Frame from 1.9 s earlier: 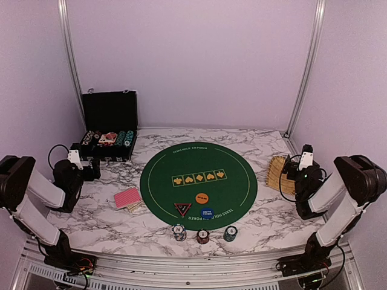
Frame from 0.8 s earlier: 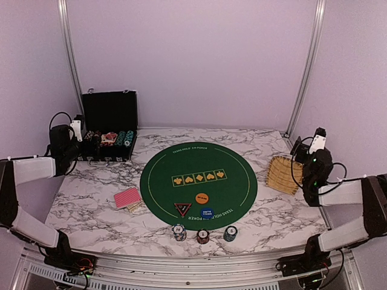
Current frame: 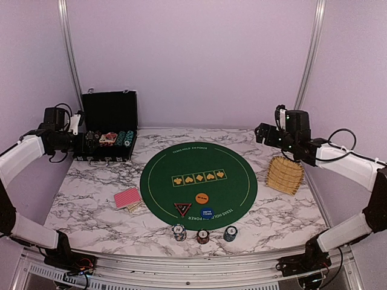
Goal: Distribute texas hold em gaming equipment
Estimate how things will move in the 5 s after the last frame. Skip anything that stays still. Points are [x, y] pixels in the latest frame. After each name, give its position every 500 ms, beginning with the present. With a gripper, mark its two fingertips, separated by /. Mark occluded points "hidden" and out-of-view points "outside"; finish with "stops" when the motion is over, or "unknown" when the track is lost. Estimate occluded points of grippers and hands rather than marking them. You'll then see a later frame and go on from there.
red and black triangular all-in marker: [183, 208] [183, 208] [183, 208] [182, 208] [179, 207] [167, 199] [159, 190] [154, 184] stops
robot's left gripper: [80, 143]/[98, 143] [81, 148]/[99, 149] [81, 142]/[99, 143] [80, 136]/[98, 136] [81, 133]/[98, 133] [81, 132]/[98, 131] [81, 136]/[98, 135] [81, 135]/[98, 135] [82, 137]/[98, 137] stops
robot's right gripper: [255, 130]/[275, 135] [196, 168]/[213, 163] [177, 203]/[190, 196] [177, 214]/[187, 209] [177, 216]/[185, 212] [169, 206]/[174, 203] [164, 195]/[169, 193] [157, 189]/[163, 187] [162, 186]/[174, 182] [187, 190]/[209, 184] [193, 200]/[212, 195]

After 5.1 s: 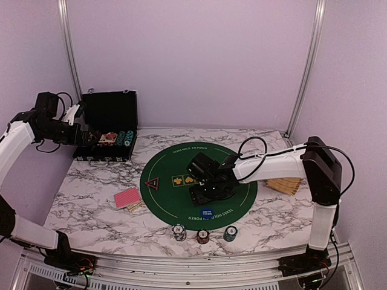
orange big blind button: hidden hidden [199, 195] [199, 195] hidden hidden hidden hidden hidden [211, 159] hidden
robot's right gripper: [194, 200]/[211, 195] [197, 202]/[209, 198] [199, 191]/[208, 189] [197, 178]/[212, 174] [192, 198]/[208, 193] [194, 198]/[206, 194] [200, 190]/[209, 188] [203, 174]/[212, 172] [207, 160]/[215, 158] [205, 155]/[215, 154] [209, 161]/[221, 159]

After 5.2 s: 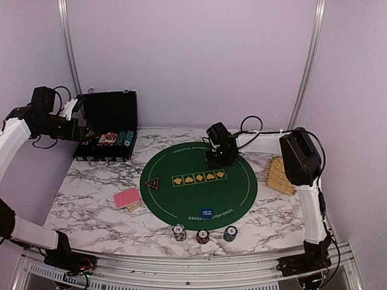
blue small blind button: [207, 213] [207, 213] [207, 213] [207, 213] hidden hidden [225, 211] [228, 213] stops
robot's right gripper: [210, 164]/[219, 163] [205, 158]/[212, 157] [200, 175]/[214, 170] [192, 206]/[208, 195] [196, 213]/[209, 204] [205, 214]/[214, 208] [219, 210]/[230, 204] [205, 205]/[222, 194] [171, 219]/[190, 200] [170, 237]/[185, 218] [172, 237]/[183, 222]

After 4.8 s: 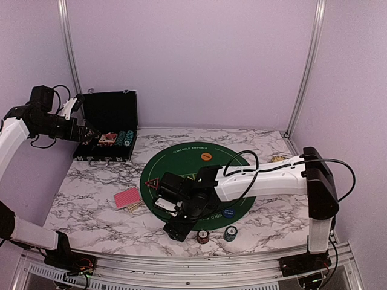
robot's right gripper: [171, 238]/[184, 221] [174, 234]/[182, 223] [174, 229]/[180, 220] [163, 209]/[171, 202] [161, 202]/[168, 196] [157, 198]/[164, 193] [155, 199]/[168, 190] [162, 195]/[182, 181] [167, 227]/[185, 208] [169, 232]/[185, 214] [171, 235]/[184, 219]

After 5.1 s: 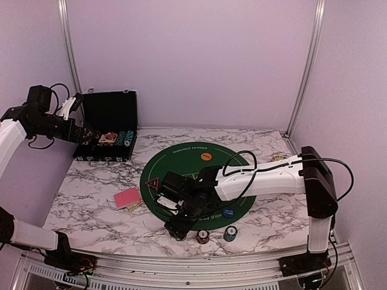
robot's right gripper: [172, 235]/[184, 220] [173, 234]/[183, 222] [175, 233]/[182, 226] [173, 230]/[179, 223] [179, 206]/[187, 199] [208, 171]/[216, 168] [213, 163]/[221, 161] [214, 162]/[222, 160] [211, 161]/[221, 159] [207, 156]/[223, 152] [165, 193]/[185, 177]

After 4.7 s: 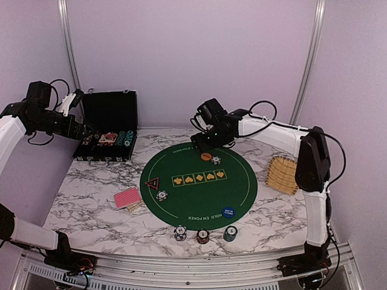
small stack of blue and white chips: [180, 233] [180, 233] hidden hidden hidden hidden hidden hidden hidden hidden [242, 201]
robot's right gripper: [194, 149]/[211, 143] [165, 216]/[184, 197] [168, 238]/[184, 218] [169, 241]/[183, 223] [171, 241]/[182, 226] [174, 240]/[182, 229] [175, 238]/[181, 230] [174, 235]/[180, 228] [196, 209]/[203, 204] [234, 202]/[242, 199] [237, 201]/[245, 198]

